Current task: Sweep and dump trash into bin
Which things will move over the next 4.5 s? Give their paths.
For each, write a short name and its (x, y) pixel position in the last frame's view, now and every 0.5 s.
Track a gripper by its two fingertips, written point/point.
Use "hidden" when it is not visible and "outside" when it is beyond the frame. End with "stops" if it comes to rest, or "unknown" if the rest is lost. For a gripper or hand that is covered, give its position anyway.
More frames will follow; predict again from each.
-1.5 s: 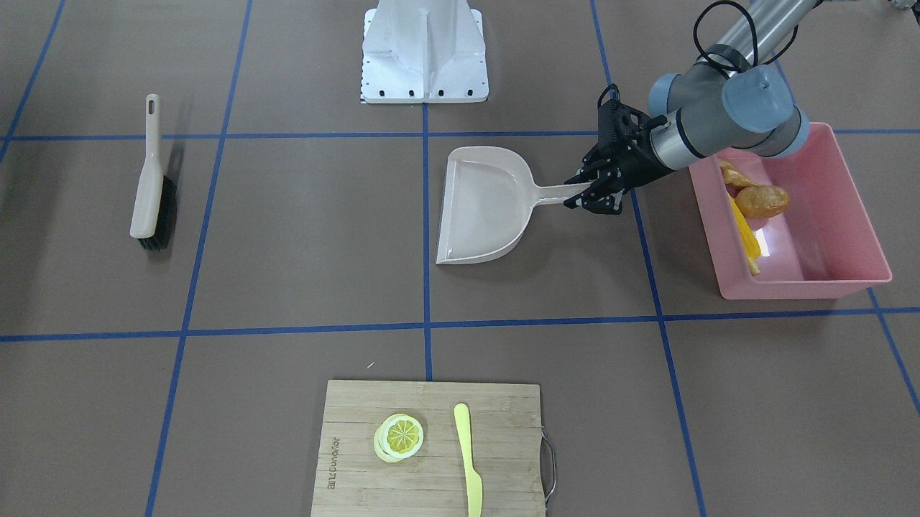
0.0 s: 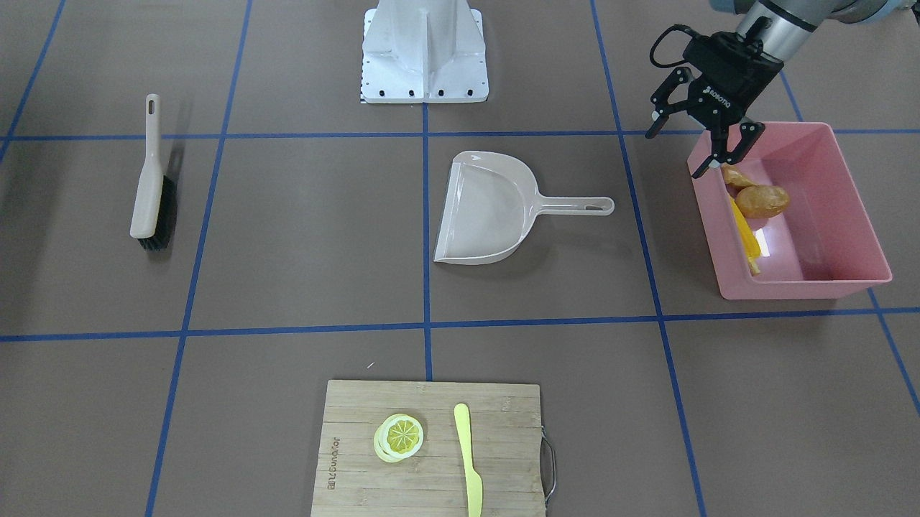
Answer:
robot's left gripper: (690, 180)/(648, 143) (815, 173)/(752, 152) outside/(868, 173) outside/(894, 153) outside/(908, 155) outside/(917, 160) stops

